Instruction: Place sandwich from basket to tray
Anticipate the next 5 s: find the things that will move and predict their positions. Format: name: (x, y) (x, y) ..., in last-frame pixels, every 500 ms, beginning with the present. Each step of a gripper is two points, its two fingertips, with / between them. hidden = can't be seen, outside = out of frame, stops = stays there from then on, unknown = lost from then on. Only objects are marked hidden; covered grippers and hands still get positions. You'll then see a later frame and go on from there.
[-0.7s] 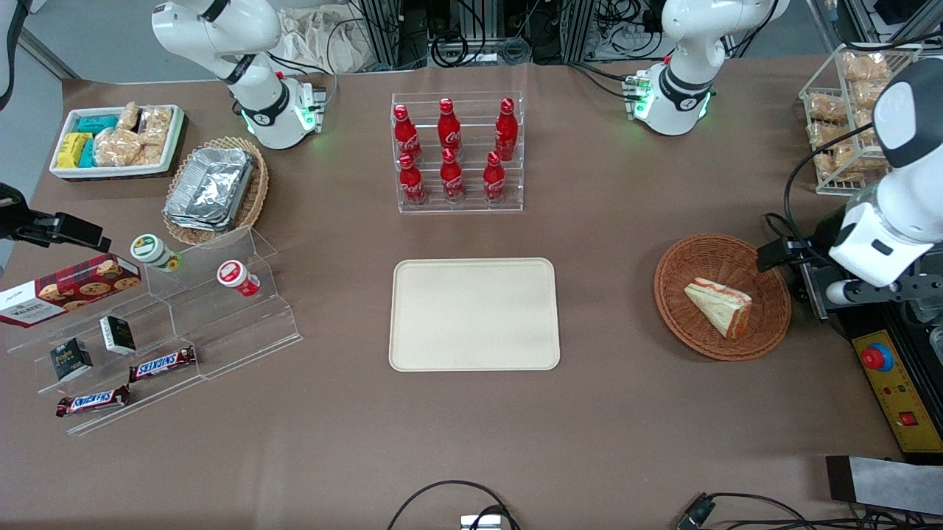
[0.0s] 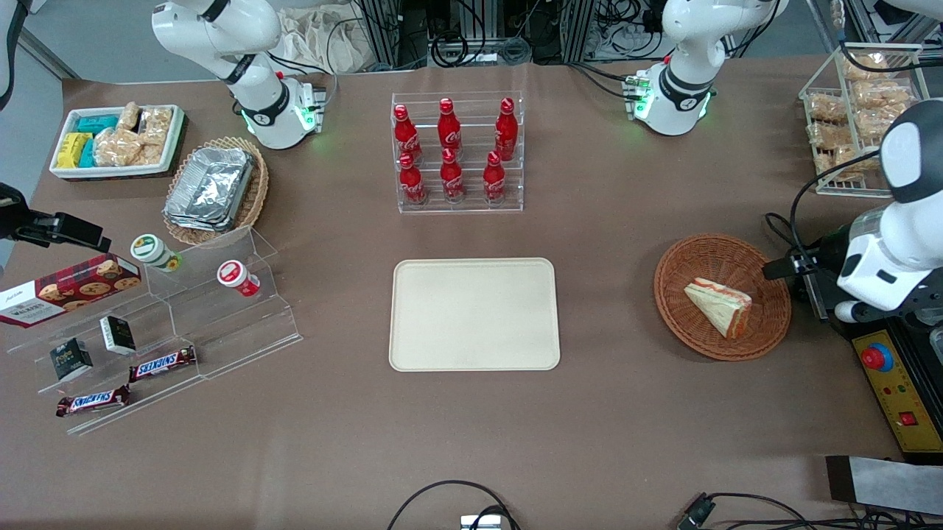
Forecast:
triangular sandwich: (719, 306) (719, 306) (719, 306) (723, 307) (727, 307) (705, 310) (620, 314) (567, 314) hidden hidden hidden
gripper: (767, 274)/(814, 261) (737, 304)/(775, 285) (734, 309)/(768, 290) (722, 311)/(754, 291) (722, 305)/(738, 295) (719, 311)/(726, 305) (616, 318)/(622, 311) (551, 321)/(558, 316) (537, 317)/(545, 316) (523, 307)/(532, 307) (513, 309)/(546, 307)

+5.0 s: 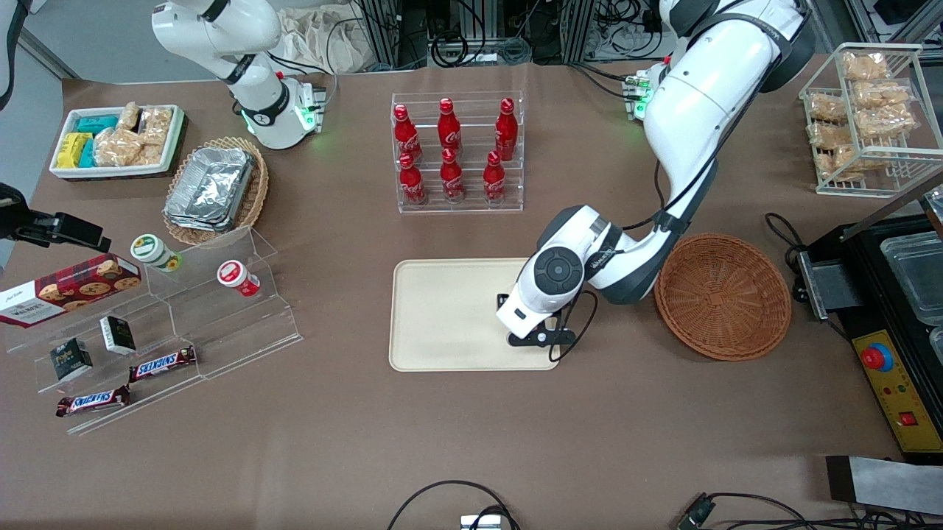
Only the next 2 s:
gripper: (512, 309)/(546, 308) (531, 301)/(576, 297) (587, 276)/(634, 270) (648, 280)/(698, 269) (706, 273)/(757, 264)

